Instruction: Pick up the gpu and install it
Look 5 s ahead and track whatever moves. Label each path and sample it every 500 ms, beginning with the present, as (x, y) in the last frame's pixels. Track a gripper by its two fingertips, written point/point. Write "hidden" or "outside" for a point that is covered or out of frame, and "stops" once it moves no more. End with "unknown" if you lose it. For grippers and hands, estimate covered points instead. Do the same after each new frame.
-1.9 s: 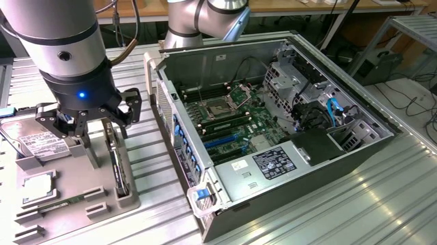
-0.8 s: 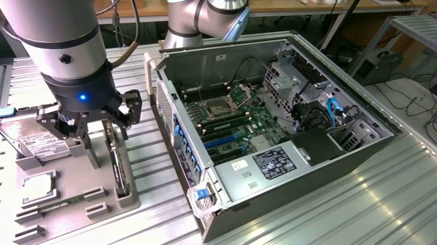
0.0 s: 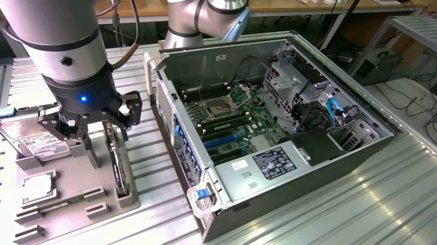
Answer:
gripper: (124, 138)/(91, 146) (124, 139)/(92, 146) (124, 139)/(92, 147) (125, 140)/(92, 148) (125, 140)/(93, 148) (125, 141)/(93, 149) (125, 141)/(93, 149) (125, 142)/(93, 149) (127, 150)/(97, 159) (129, 157)/(100, 167) (125, 166)/(110, 171)

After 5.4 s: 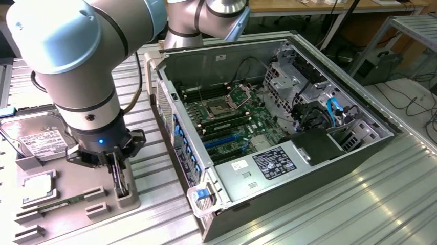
gripper: (122, 167)/(113, 170) (122, 166)/(113, 168) (121, 165)/(112, 167) (121, 164)/(112, 166) (120, 162)/(111, 165) (120, 161)/(111, 164) (120, 160)/(110, 163) stops

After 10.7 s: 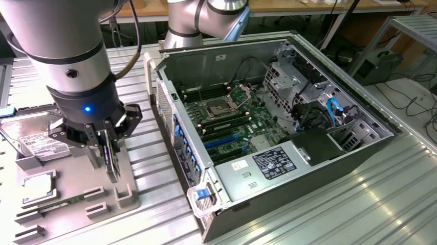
graphics card: (110, 154) (110, 154) (109, 153) (109, 152) (108, 151) (108, 149) (107, 147) (106, 145) (106, 144) stops
gripper: (116, 150)/(106, 152) (116, 149)/(105, 152) (115, 148)/(105, 151) (115, 148)/(105, 150) (115, 147)/(105, 150) (115, 146)/(104, 149) (114, 144)/(103, 147) (113, 142)/(102, 145) (113, 140)/(101, 143) stops

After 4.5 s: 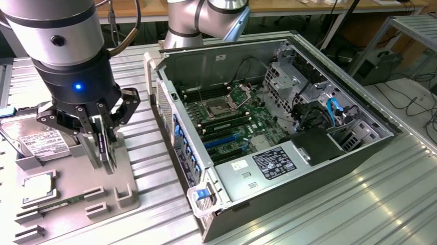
graphics card: (105, 142) (104, 142) (104, 140) (104, 139) (103, 137) (102, 136) (102, 134) (101, 133) (101, 132) (100, 129) (99, 127)
gripper: (112, 139)/(101, 142) (112, 138)/(101, 141) (111, 137)/(100, 139) (111, 135)/(99, 138) (110, 134)/(99, 136) (110, 132)/(98, 135) (109, 130)/(97, 133) (109, 129)/(97, 131) (108, 127)/(96, 130) (107, 125)/(95, 128) (107, 123)/(94, 125)

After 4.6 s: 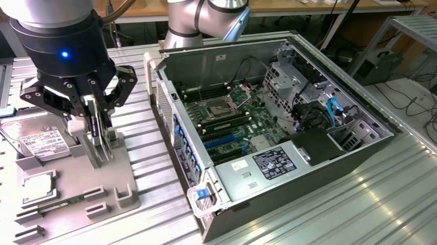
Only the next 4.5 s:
graphics card: (100, 129) (99, 126) (98, 124) (97, 121) (97, 119) (96, 117) (95, 115) (94, 112) (93, 110) (92, 107)
gripper: (107, 125)/(95, 127) (106, 122)/(94, 125) (105, 119)/(93, 122) (105, 117)/(92, 120) (104, 115)/(91, 117) (103, 112)/(90, 115) (102, 110)/(89, 113) (102, 108)/(88, 111) (101, 106)/(87, 108) (100, 103)/(86, 106)

